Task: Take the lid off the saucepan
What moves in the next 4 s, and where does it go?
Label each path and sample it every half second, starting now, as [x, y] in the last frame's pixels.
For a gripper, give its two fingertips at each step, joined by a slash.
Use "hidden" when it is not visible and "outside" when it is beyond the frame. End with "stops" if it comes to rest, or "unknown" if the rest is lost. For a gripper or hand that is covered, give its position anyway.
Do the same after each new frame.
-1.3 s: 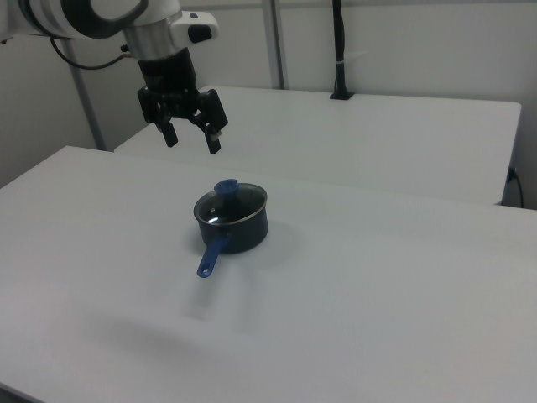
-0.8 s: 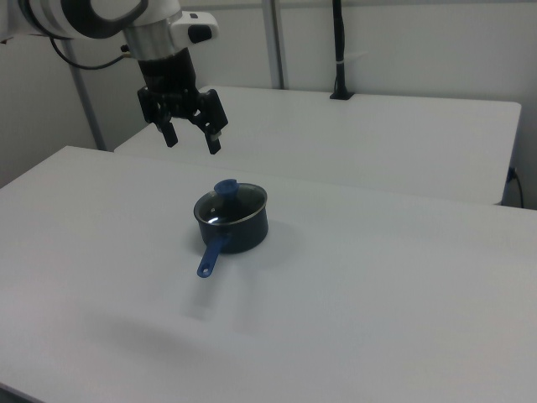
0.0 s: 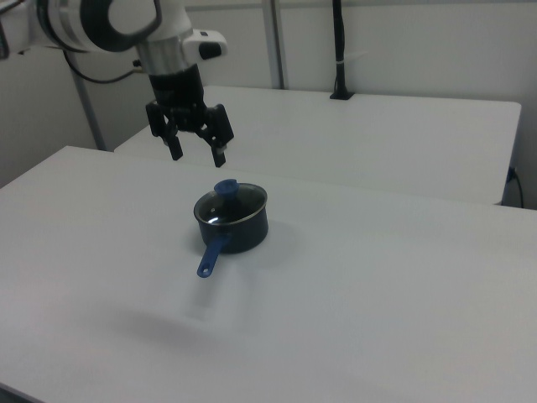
glass lid with blue knob: [230, 202] [230, 202] [230, 202] [227, 200] [220, 196] [199, 220] [163, 281] [160, 297] [157, 313]
robot gripper: [177, 159]/[221, 165] [210, 165]/[229, 176] [228, 174]/[233, 189] [224, 183]/[230, 199] [212, 180]/[224, 188] [185, 204]/[204, 208] [146, 256]/[172, 264] [144, 247]/[176, 258] [143, 238]/[180, 252]

